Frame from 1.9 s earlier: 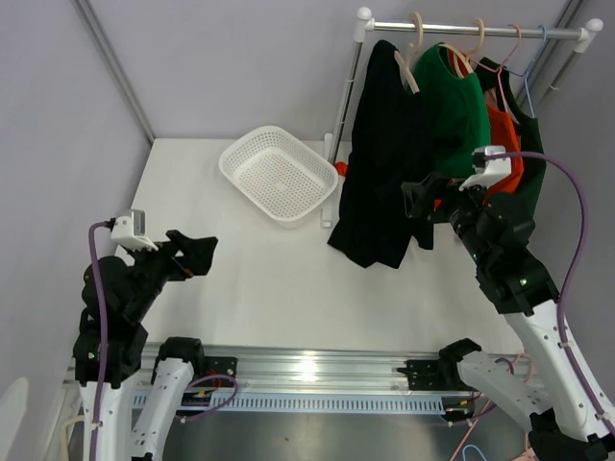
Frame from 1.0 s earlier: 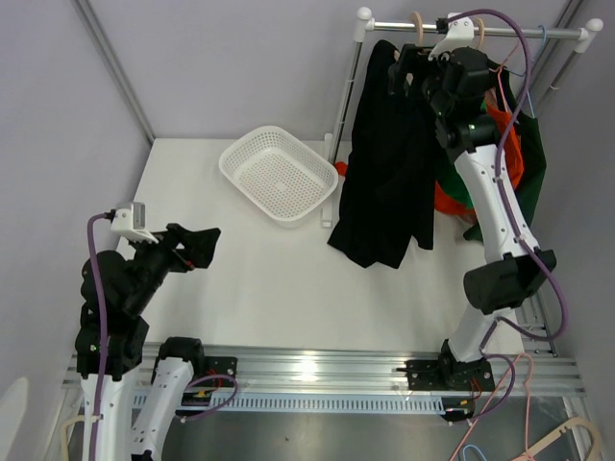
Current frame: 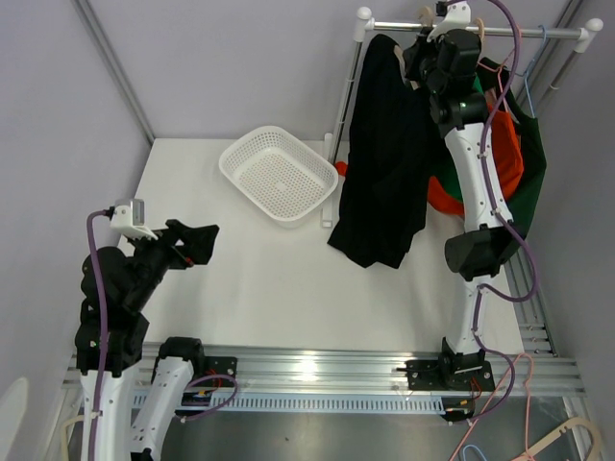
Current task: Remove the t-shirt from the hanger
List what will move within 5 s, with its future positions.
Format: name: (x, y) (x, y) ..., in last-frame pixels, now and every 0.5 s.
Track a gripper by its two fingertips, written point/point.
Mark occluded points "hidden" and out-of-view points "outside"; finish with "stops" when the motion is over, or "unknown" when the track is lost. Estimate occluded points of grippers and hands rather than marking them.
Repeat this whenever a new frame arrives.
black t-shirt: (386, 159) (387, 186) (382, 223) (373, 234) (369, 239) (353, 258) (344, 265) (324, 236) (298, 163) (271, 160) (257, 178)
beige hanger: (409, 75) (420, 115) (432, 159) (407, 172) (397, 175) (399, 162) (375, 199) (399, 193) (387, 149) (395, 130) (397, 113)
robot's left gripper: (184, 227)/(216, 224) (194, 222)/(225, 225) (246, 211)/(271, 237) (294, 237)/(318, 274) (350, 247)/(359, 263) (336, 275)/(336, 275) (340, 314)/(340, 314) (291, 156)/(291, 156) (267, 25)/(267, 25) outside (263, 72)/(263, 72)
robot's right gripper: (407, 53)/(408, 53) (436, 54)/(437, 54) (434, 126)/(434, 126) (403, 147)/(404, 147) (395, 147)/(396, 148) (403, 141)/(404, 141) (390, 154)/(391, 155) (399, 142)/(400, 142) (387, 106)/(388, 106) (426, 78)/(427, 78) (401, 73)/(402, 73)

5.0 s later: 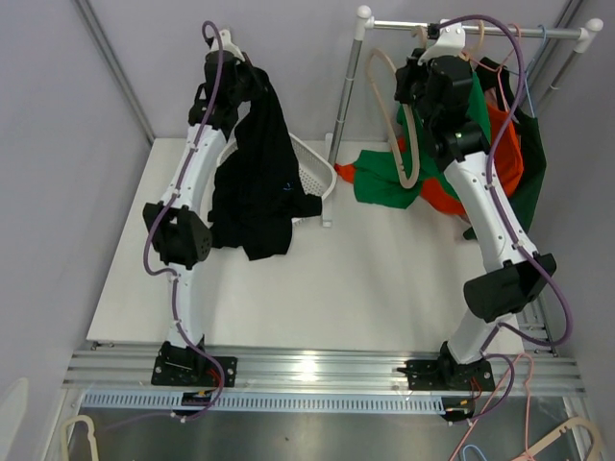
black t-shirt: (258, 181) (258, 205) (258, 208) stops
beige hanger: (396, 112) (390, 87) (385, 88) (388, 89) (390, 87) (391, 86) (390, 87) (389, 87) (386, 88) (392, 90) (391, 90)
robot's left gripper: (264, 78)/(264, 78) (280, 185)/(280, 185) (283, 207)/(284, 206) (276, 197)/(283, 192) (264, 187)/(288, 172) (258, 160)/(287, 146) (267, 159)/(300, 150) (275, 161)/(310, 156) (277, 162)/(312, 158) (277, 170)/(312, 166) (276, 174)/(311, 171)
robot's right gripper: (400, 72)/(401, 72) (392, 48)/(393, 48) (384, 55)/(385, 55) (372, 58)/(388, 59) (379, 50)/(417, 53) (462, 53)/(502, 62) (455, 77)/(486, 85) (453, 88)/(478, 94) (430, 112)/(459, 117) (443, 137)/(465, 142) (452, 151)/(462, 153)

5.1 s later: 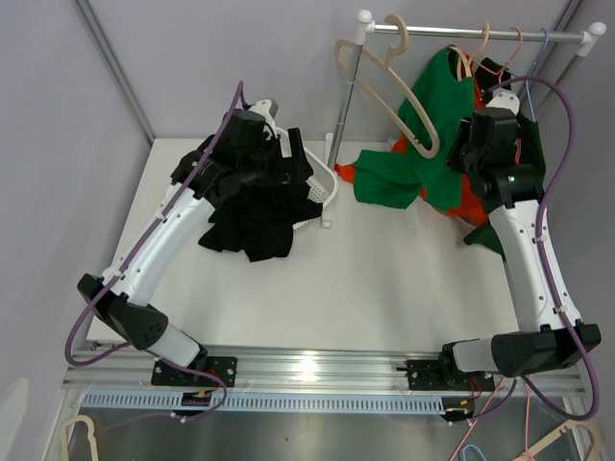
beige hanger: (390, 90) (393, 88) (392, 89) (388, 89) (380, 91) (376, 90) (381, 93) (399, 113) (391, 95) (393, 88) (398, 94)
green t-shirt: (430, 142) (430, 138) (433, 139) (430, 139) (425, 138) (431, 133) (429, 139) (426, 154) (420, 147) stops
light tan hanger: (462, 88) (461, 85) (461, 85) (460, 84) (459, 83) (463, 79) (460, 88) (452, 97) (442, 85) (439, 76) (440, 81)
robot's left gripper: (277, 174)/(311, 171) (277, 176)/(311, 173) (277, 176)/(311, 174) (283, 167)/(318, 165) (288, 162)/(322, 160) (288, 160)/(322, 158) (282, 150)/(317, 153) (276, 136)/(315, 146) (277, 138)/(315, 149) (281, 141)/(319, 152) (283, 144)/(320, 155)
robot's right gripper: (454, 152)/(464, 155) (446, 158)/(472, 166) (460, 105)/(490, 114) (458, 58)/(488, 65) (462, 46)/(467, 47) (476, 43)/(476, 43) (470, 54)/(470, 54) (464, 63)/(464, 63) (450, 40)/(450, 40) (445, 34)/(445, 34) (447, 38)/(447, 38)

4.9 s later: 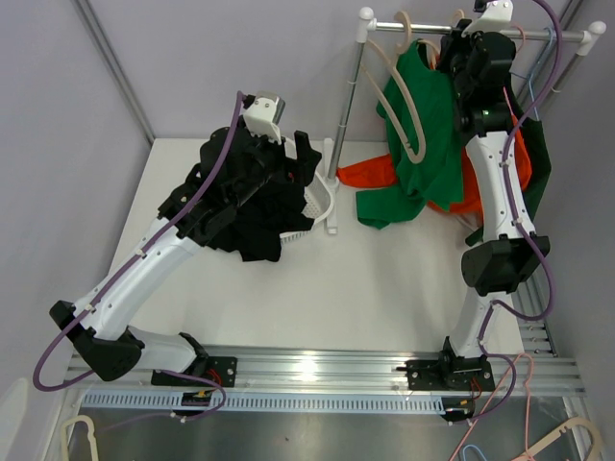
green t-shirt: (420, 142) (422, 149) (422, 145) (428, 144) (433, 145) (436, 145) (435, 144) (427, 146) (422, 146) (427, 144) (407, 195)
light tan hanger: (440, 80) (443, 89) (443, 84) (449, 82) (457, 83) (459, 84) (458, 84) (451, 86) (444, 84) (453, 83) (433, 139)
robot's left gripper: (283, 143)/(320, 154) (284, 145)/(321, 156) (284, 145)/(321, 156) (284, 145)/(321, 156) (286, 146)/(323, 157) (286, 146)/(323, 157) (286, 147)/(323, 157) (286, 147)/(323, 157) (287, 147)/(323, 157) (287, 148)/(323, 158) (319, 201)/(351, 229)
robot's right gripper: (447, 37)/(447, 37) (453, 44)/(453, 45) (451, 40)/(453, 40) (447, 38)/(456, 40) (455, 44)/(463, 46) (455, 50)/(463, 52) (453, 58)/(460, 60) (455, 64)/(457, 64) (447, 61)/(448, 61) (462, 51)/(464, 51) (449, 121)/(450, 122)

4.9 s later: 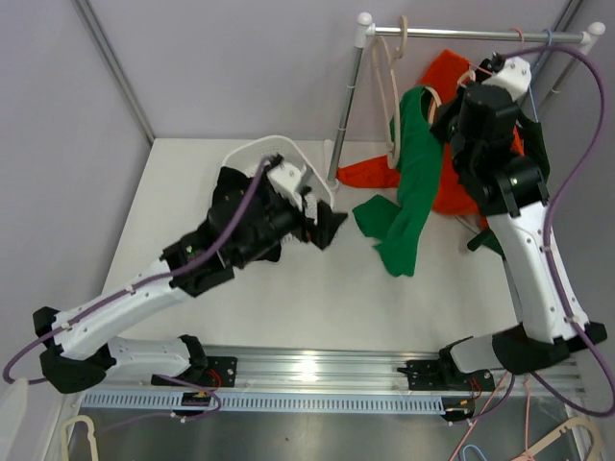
green t-shirt: (407, 190) (401, 226) (396, 234) (392, 234) (391, 247) (390, 259) (388, 274) (387, 269) (386, 251) (382, 236) (376, 226)
light tan hanger: (432, 133) (441, 181) (431, 194) (417, 193) (418, 196) (419, 198) (416, 209) (412, 219) (409, 210) (405, 191) (397, 181)
robot's left gripper: (311, 188)/(345, 211) (338, 257)/(355, 299) (365, 274)/(378, 318) (390, 285)/(390, 285) (371, 380)/(371, 380) (366, 344)/(366, 344) (389, 429)/(389, 429) (376, 370)/(376, 370) (383, 305)/(384, 306) (366, 300)/(379, 341) (375, 286)/(391, 327)
robot's right gripper: (446, 108)/(448, 109) (458, 170)/(459, 171) (447, 169)/(448, 170) (431, 164)/(432, 165) (429, 146)/(430, 147) (414, 169)/(415, 170) (421, 171)/(422, 172) (419, 171)/(420, 171) (414, 177)/(415, 177) (418, 150)/(420, 150) (411, 133)/(412, 134)

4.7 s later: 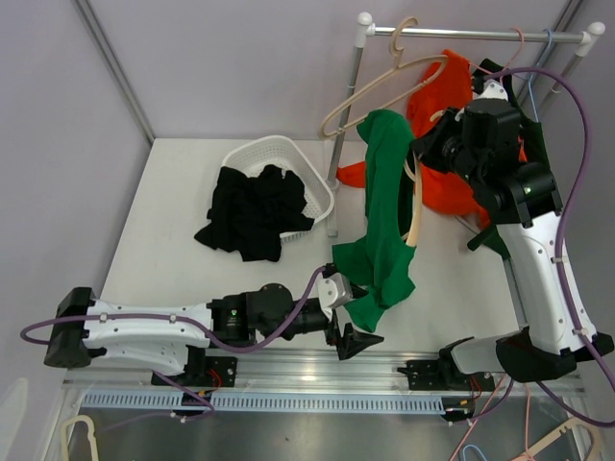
beige hanger: (386, 87) (382, 87) (377, 86) (374, 89) (378, 88) (383, 88) (379, 98) (372, 102) (378, 94) (367, 95) (373, 93)
green t-shirt: (380, 229) (373, 224) (366, 220) (360, 216) (361, 224) (360, 231) (344, 221) (325, 220) (300, 227) (290, 221) (273, 155)
light tan hanger: (403, 182) (391, 179) (380, 176) (375, 176) (384, 187) (394, 205) (390, 240) (386, 258) (400, 299) (409, 278) (414, 216)
robot's left gripper: (370, 295)/(383, 336) (371, 275)/(394, 312) (374, 256)/(391, 272) (389, 267)/(390, 268) (402, 331)/(402, 331) (363, 270)/(363, 270) (315, 195)/(315, 195) (275, 183)/(275, 183) (253, 170)/(253, 170) (258, 168)/(258, 168) (251, 34)/(251, 34)
robot's right gripper: (416, 143)/(417, 144) (408, 129)/(409, 130) (393, 141)/(395, 142) (391, 134)/(393, 135) (398, 140)/(400, 141) (403, 157)/(404, 158) (403, 208)/(404, 208) (406, 245)/(407, 244) (412, 268)/(412, 268) (426, 248)/(427, 248) (433, 193)/(434, 193)

